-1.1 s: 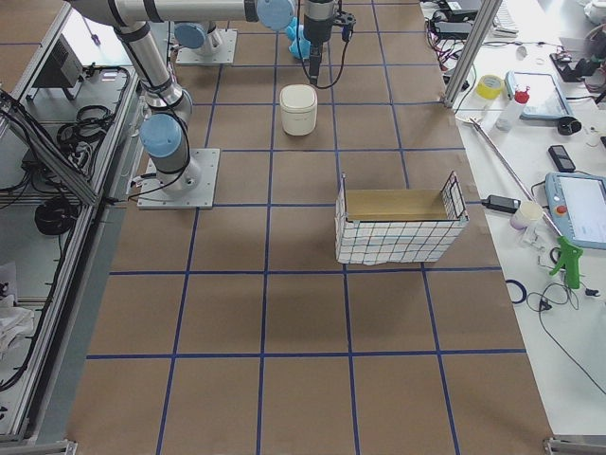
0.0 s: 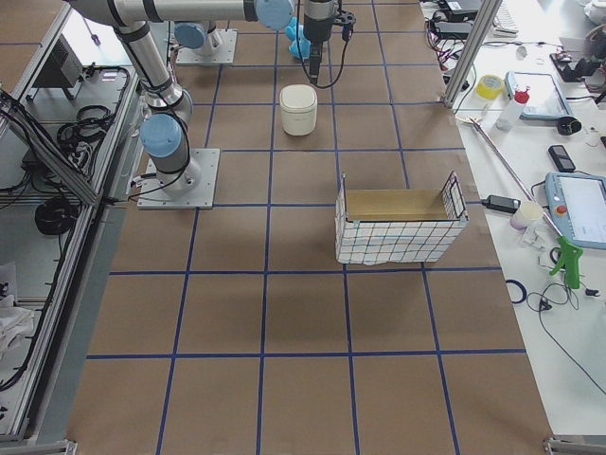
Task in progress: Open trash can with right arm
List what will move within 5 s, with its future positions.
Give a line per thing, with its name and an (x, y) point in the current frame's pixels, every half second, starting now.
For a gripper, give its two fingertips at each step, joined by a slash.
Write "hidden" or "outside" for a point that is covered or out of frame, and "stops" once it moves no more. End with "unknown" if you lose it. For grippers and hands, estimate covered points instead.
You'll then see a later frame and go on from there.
black robot gripper: (313, 83)/(313, 82) (313, 83)/(313, 82) (312, 84)/(312, 82) (311, 85)/(311, 83) (309, 85)/(309, 83) (307, 85)/(307, 83) (304, 85)/(304, 83) (302, 91)/(302, 89) (301, 96)/(301, 95) (301, 101)/(301, 99) (301, 105)/(301, 104)

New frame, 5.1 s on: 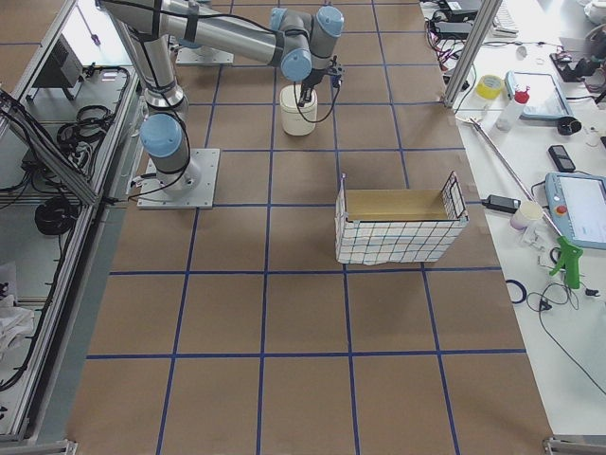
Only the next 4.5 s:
white trash can lid: (298, 96) (298, 96) (298, 96) (298, 94) (297, 90) (297, 86) (296, 82) stops
black robot gripper: (301, 106)/(301, 104) (300, 107)/(300, 105) (300, 108)/(300, 106) (302, 105)/(302, 103) (309, 98)/(309, 96) (318, 95)/(318, 93) (328, 91)/(328, 89) (327, 88)/(327, 87) (323, 86)/(323, 85) (320, 84)/(320, 83)

